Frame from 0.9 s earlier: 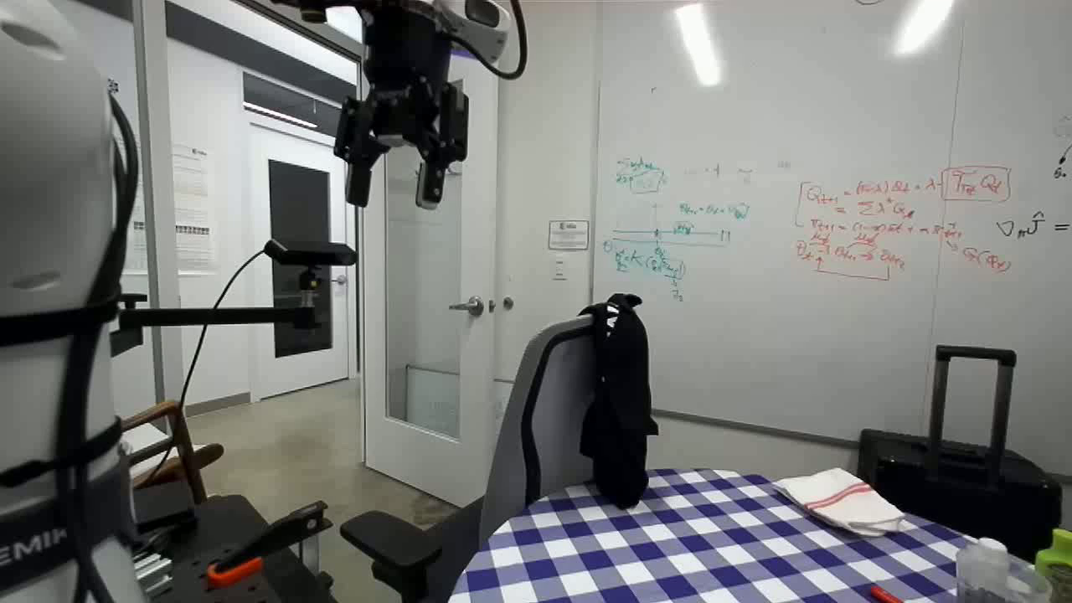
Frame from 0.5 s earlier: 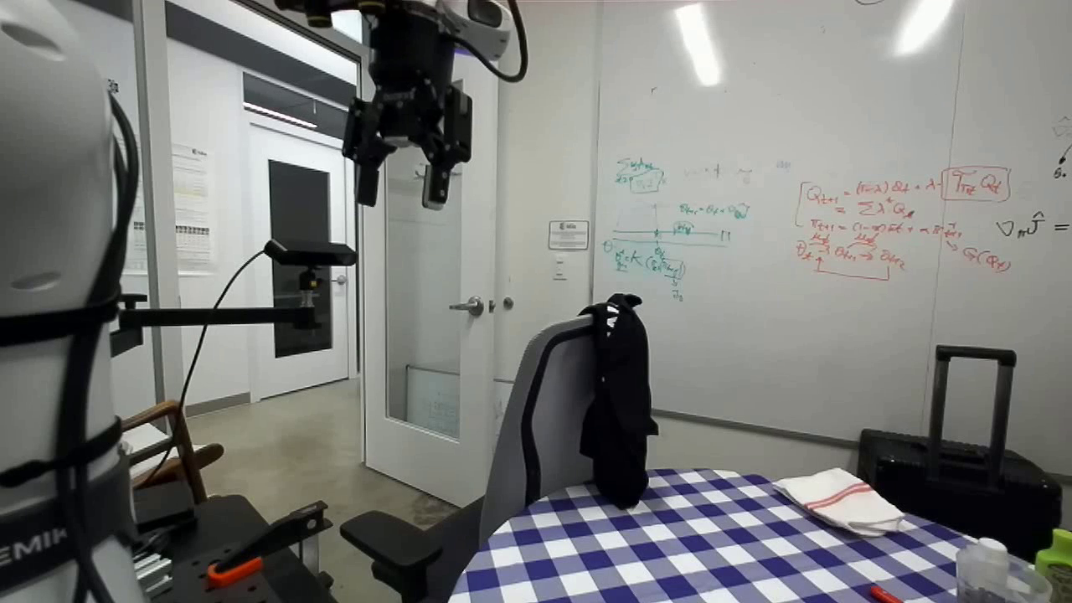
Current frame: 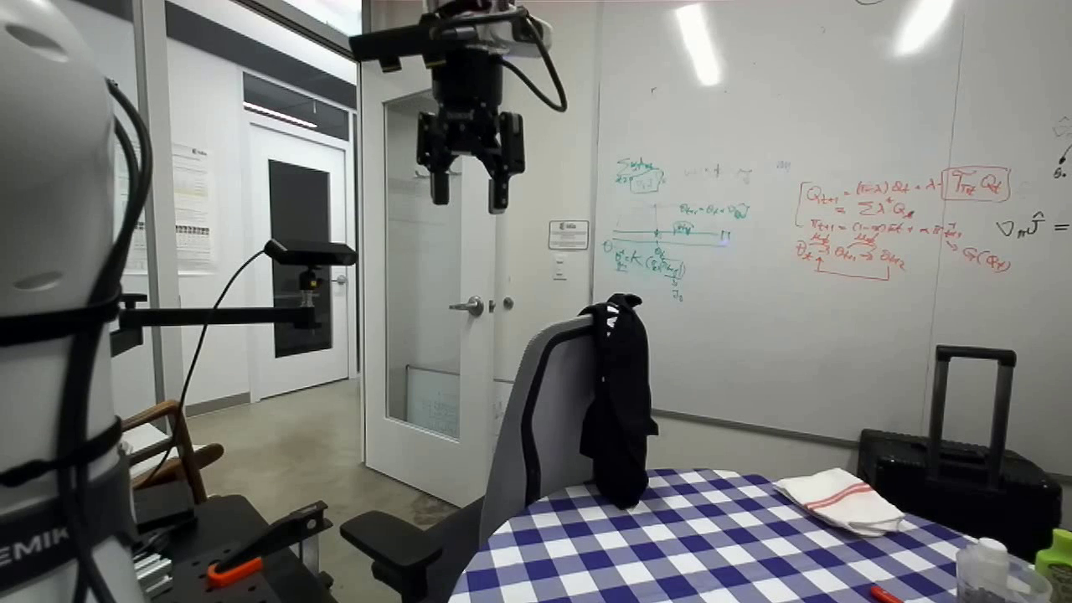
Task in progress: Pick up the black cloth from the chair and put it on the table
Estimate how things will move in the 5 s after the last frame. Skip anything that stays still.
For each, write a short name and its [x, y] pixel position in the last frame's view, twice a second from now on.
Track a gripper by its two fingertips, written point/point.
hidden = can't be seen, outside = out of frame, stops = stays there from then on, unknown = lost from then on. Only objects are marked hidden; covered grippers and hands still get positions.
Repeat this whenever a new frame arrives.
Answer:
black cloth: [620, 399] [620, 399] [620, 399] [620, 399] [620, 399] [620, 399] [618, 399] [622, 392] [666, 383] [710, 403] [694, 457]
gripper: [497, 214]/[445, 207] [552, 227]/[507, 223] [580, 246]/[537, 246] [624, 257]/[583, 256] [648, 279]/[609, 277] [648, 306]/[614, 302] [638, 303]/[625, 302] [653, 278]/[652, 278] [708, 225]/[706, 225] [766, 213]/[764, 213] [764, 265]/[762, 265]

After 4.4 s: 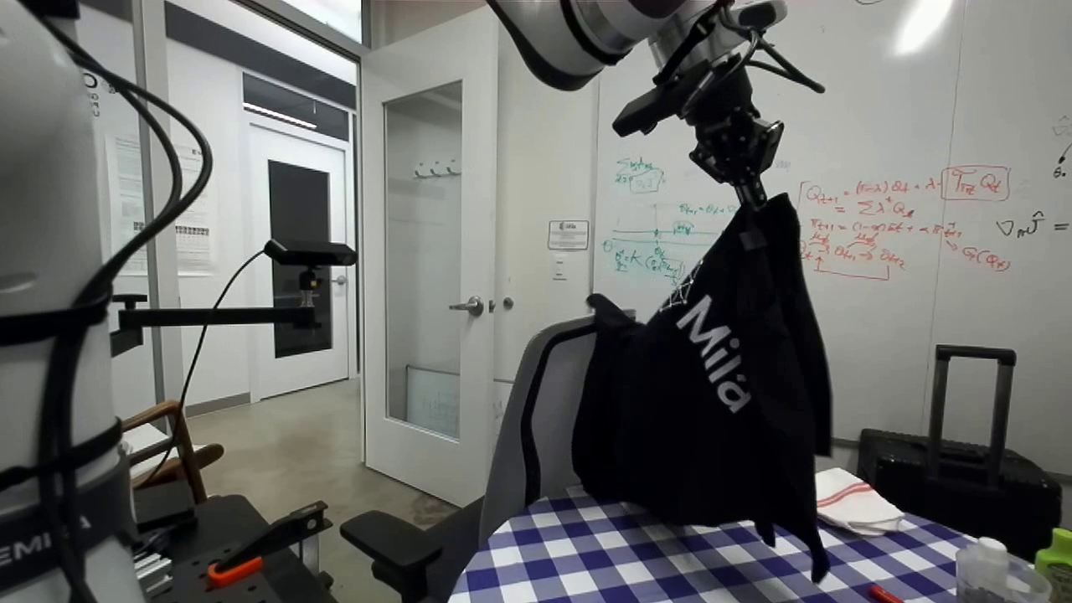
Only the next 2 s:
black cloth: [714, 392] [698, 446] [682, 500] [667, 551] [667, 551]
gripper: [757, 209]/[755, 209] [769, 257]/[767, 257] [787, 288]/[784, 288] [864, 317]/[815, 307] [679, 327]/[615, 308]

